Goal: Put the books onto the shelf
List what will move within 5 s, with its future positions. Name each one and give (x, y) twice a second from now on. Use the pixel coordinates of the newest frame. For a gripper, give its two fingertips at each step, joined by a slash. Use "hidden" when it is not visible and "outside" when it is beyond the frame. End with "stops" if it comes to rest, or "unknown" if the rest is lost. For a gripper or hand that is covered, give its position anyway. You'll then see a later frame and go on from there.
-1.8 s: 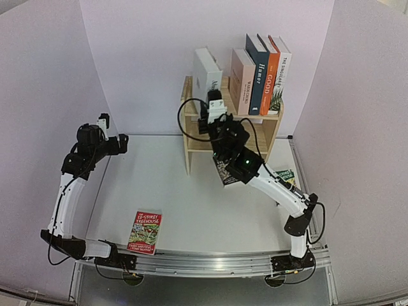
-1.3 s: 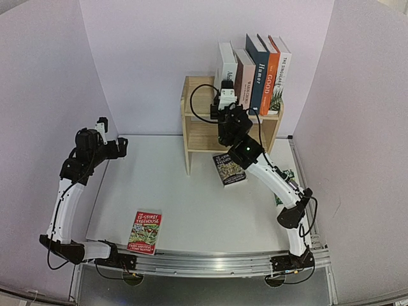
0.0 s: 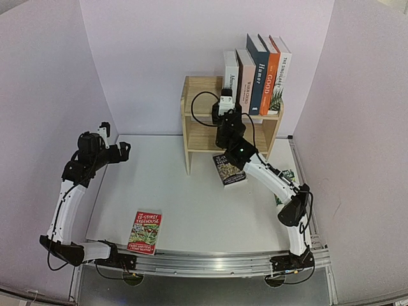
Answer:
left gripper: (131, 146)/(129, 144) (133, 147)/(131, 145) (134, 149)/(132, 147) (135, 150)/(133, 148) (136, 150)/(134, 149) (136, 150)/(134, 149) (136, 151)/(134, 149) (136, 151)/(135, 149) (137, 152)/(135, 150) (137, 152)/(135, 150) (138, 160)/(136, 158)
right gripper: (219, 99)/(238, 99) (214, 100)/(240, 99) (205, 100)/(234, 98) (204, 99)/(224, 96) (205, 97)/(221, 94) (204, 100)/(220, 97) (207, 102)/(222, 100) (215, 99)/(230, 98) (221, 95)/(235, 95) stops

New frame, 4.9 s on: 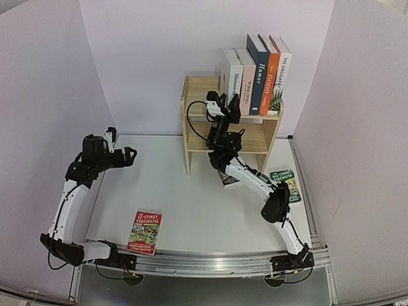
red Treehouse book: (145, 233) (145, 233) (145, 233) (146, 233) (148, 234) (154, 230) (163, 223) (169, 216) (177, 201) (186, 187) (200, 166)
left gripper: (137, 152)/(135, 150) (140, 182)/(137, 179) (143, 212)/(139, 208) (146, 228)/(142, 224) (148, 223)/(145, 219) (150, 215)/(149, 212) (151, 208)/(149, 207) (149, 202)/(147, 201) (145, 186)/(143, 185) (141, 170)/(140, 168) (142, 173)/(141, 170)
right gripper: (224, 93)/(237, 94) (215, 108)/(233, 105) (207, 122)/(229, 116) (200, 144)/(219, 136) (194, 185)/(198, 178) (184, 214)/(181, 207) (170, 223)/(170, 218) (164, 219)/(169, 213) (172, 205)/(177, 199) (181, 191)/(186, 184) (197, 167)/(199, 161)

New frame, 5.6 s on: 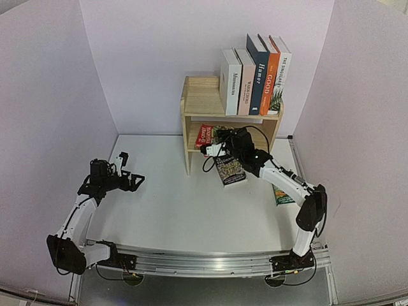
red Treehouse book: (218, 139) (223, 135) (226, 135) (225, 139) (226, 140) (226, 141) (226, 140) stops
right gripper: (217, 137)/(217, 131) (222, 135)/(222, 129) (225, 136)/(225, 130) (225, 141)/(224, 131) (227, 145)/(229, 130) (224, 158)/(232, 137) (226, 157)/(237, 135) (228, 154)/(241, 133) (230, 152)/(242, 131) (226, 155)/(235, 132) (230, 172)/(229, 162)

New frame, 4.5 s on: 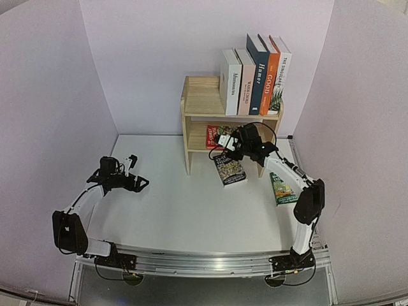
purple Treehouse book: (229, 169) (229, 169) (229, 169) (229, 169) (222, 176) (214, 187) (199, 211) (195, 215) (193, 209) (192, 207) (190, 209)
left gripper: (149, 183)/(148, 181) (150, 183)/(149, 181) (150, 184)/(149, 182) (150, 185)/(149, 182) (151, 189)/(149, 186) (155, 198)/(155, 192) (169, 225)/(174, 205) (178, 221)/(180, 210) (180, 209)/(180, 204) (178, 207)/(179, 203) (175, 208)/(176, 200)
right gripper: (226, 155)/(235, 133) (230, 173)/(229, 164) (233, 178)/(234, 170) (236, 180)/(237, 173) (234, 183)/(235, 178) (230, 191)/(230, 187) (217, 208)/(216, 205) (213, 212)/(212, 209) (213, 200)/(210, 196) (204, 215)/(206, 198) (199, 218)/(202, 204)

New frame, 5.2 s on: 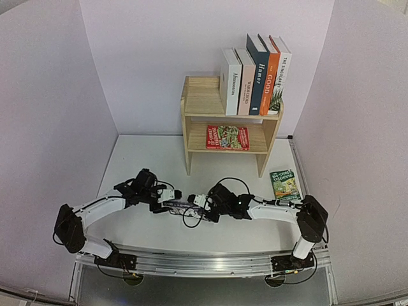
purple Treehouse book: (189, 210) (189, 191) (188, 193) (188, 194) (186, 194) (190, 187) (204, 167) (218, 147) (226, 132) (225, 135) (227, 137)
left gripper: (173, 209)/(174, 199) (170, 196)/(168, 173) (169, 195)/(168, 181) (168, 194)/(168, 188) (167, 194)/(167, 189) (167, 194)/(167, 187) (167, 195)/(165, 182) (167, 196)/(163, 178) stops
right gripper: (198, 215)/(200, 207) (205, 198)/(207, 190) (205, 199)/(206, 191) (202, 197)/(205, 188) (193, 197)/(198, 180) (192, 195)/(194, 183) (204, 174)/(206, 164) (217, 153)/(218, 145) (225, 137)/(226, 131) (223, 139)/(225, 133) (225, 140)/(227, 134)

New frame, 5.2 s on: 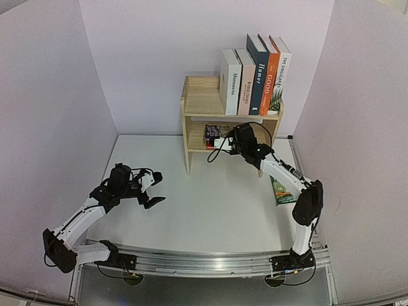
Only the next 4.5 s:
right gripper: (226, 139)/(228, 133) (226, 139)/(228, 133) (227, 141)/(228, 133) (228, 149)/(229, 131) (230, 154)/(231, 130) (232, 151)/(233, 131) (233, 150)/(234, 130) (233, 150)/(234, 130) (231, 150)/(232, 130) (228, 152)/(230, 131)

